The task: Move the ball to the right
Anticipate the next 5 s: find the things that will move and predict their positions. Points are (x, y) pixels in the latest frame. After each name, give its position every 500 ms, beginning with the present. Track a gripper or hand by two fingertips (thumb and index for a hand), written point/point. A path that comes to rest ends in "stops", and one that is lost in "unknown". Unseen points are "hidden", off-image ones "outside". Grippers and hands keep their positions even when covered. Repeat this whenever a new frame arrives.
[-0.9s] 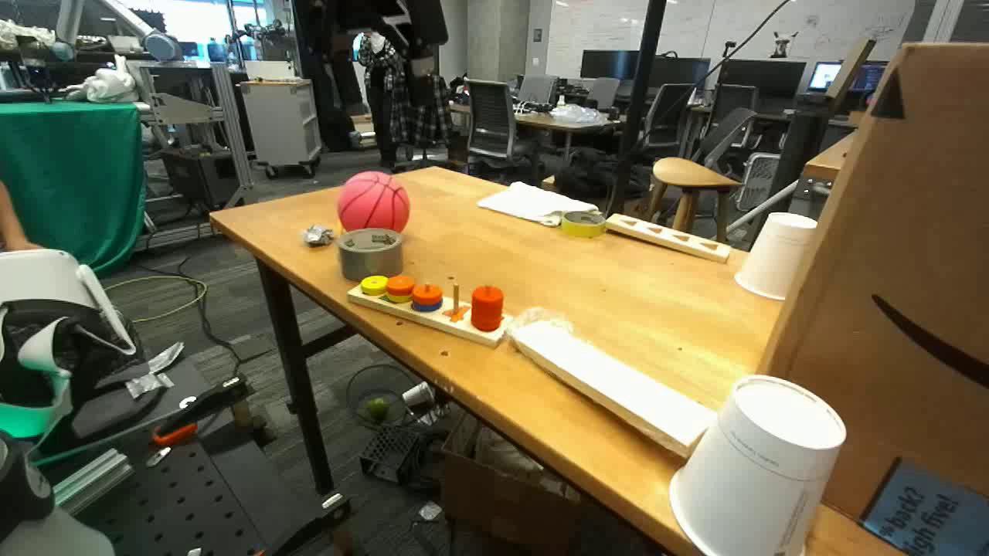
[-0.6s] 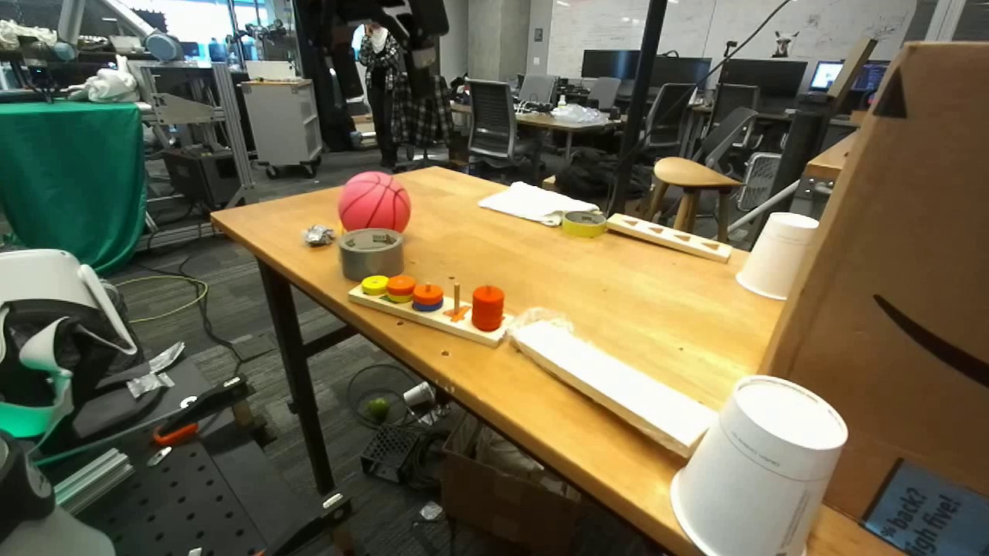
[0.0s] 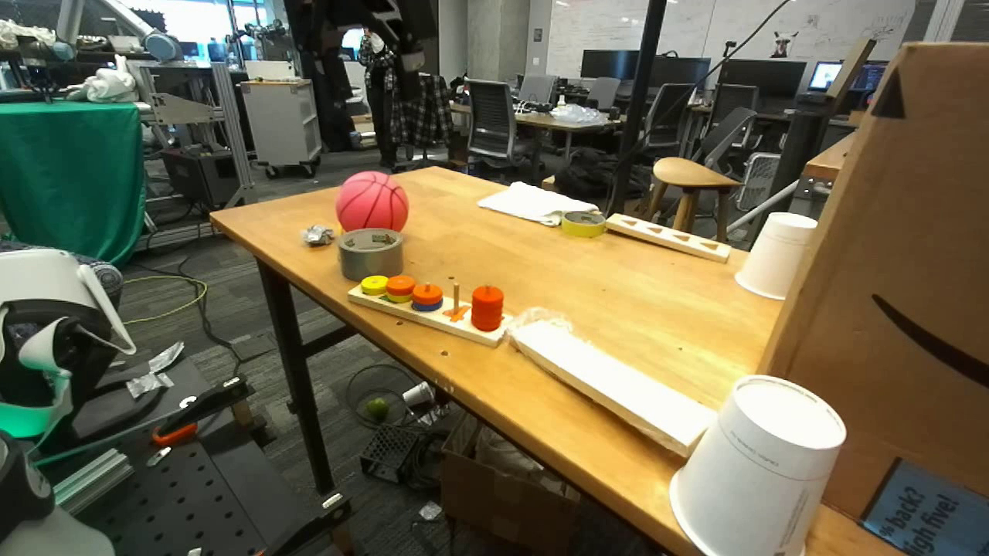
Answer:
pink mini basketball: (374, 205) (374, 205) (374, 205) (374, 205) (386, 209) (404, 214) (422, 219) (465, 233) (491, 256) (513, 264) (516, 266)
human hand: outside outside (71, 207)/(63, 226) (70, 231)/(61, 246) (59, 239)/(53, 253) (44, 239)/(42, 251) (29, 239)/(31, 250) (24, 239)/(27, 250) (23, 239)/(26, 251) (22, 242)/(25, 253) (32, 244)/(42, 251)
gripper: (412, 100)/(347, 102) (341, 91)/(281, 95) (292, 108)/(235, 105) (296, 148)/(245, 137) (287, 173)/(239, 157) (311, 188)/(265, 168) (420, 199)/(369, 194) (460, 91)/(402, 114) (365, 107)/(315, 132) (383, 165)/(331, 185) (438, 207)/(378, 210)

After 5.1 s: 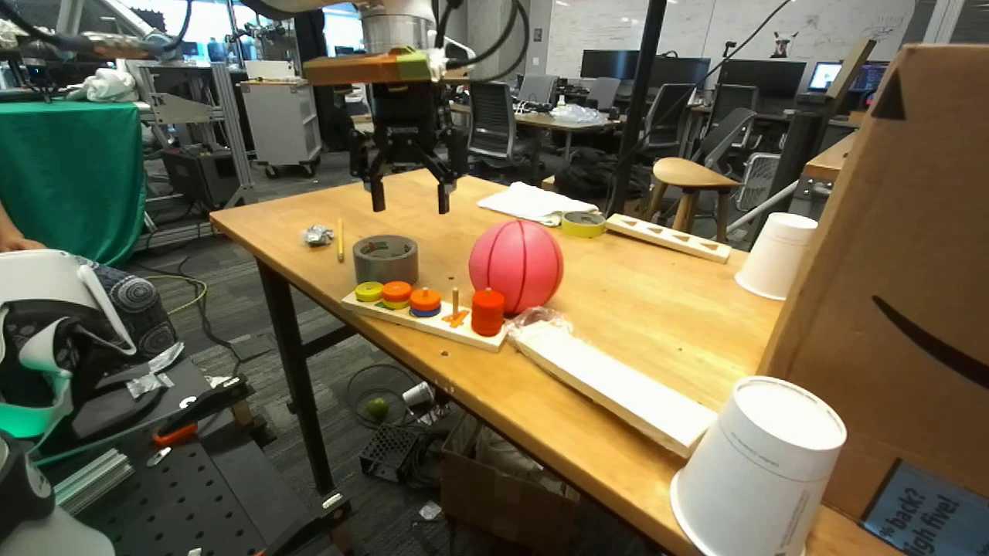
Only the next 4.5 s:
pink mini basketball: (516, 266) (516, 266) (516, 266) (527, 268) (522, 269) (519, 267) (519, 267) (524, 268) (589, 288) (654, 307)
human hand: (34, 244)/(45, 250) (63, 247)/(77, 256) (65, 247)/(79, 256) (62, 247)/(75, 256) stops
gripper: (442, 212)/(382, 212) (432, 226)/(373, 199) (450, 240)/(397, 203) (516, 203)/(451, 188) (547, 125)/(476, 137) (460, 164)/(395, 165) (437, 202)/(374, 196) (453, 252)/(392, 243) (626, 192)/(552, 212) (700, 43)/(620, 98)

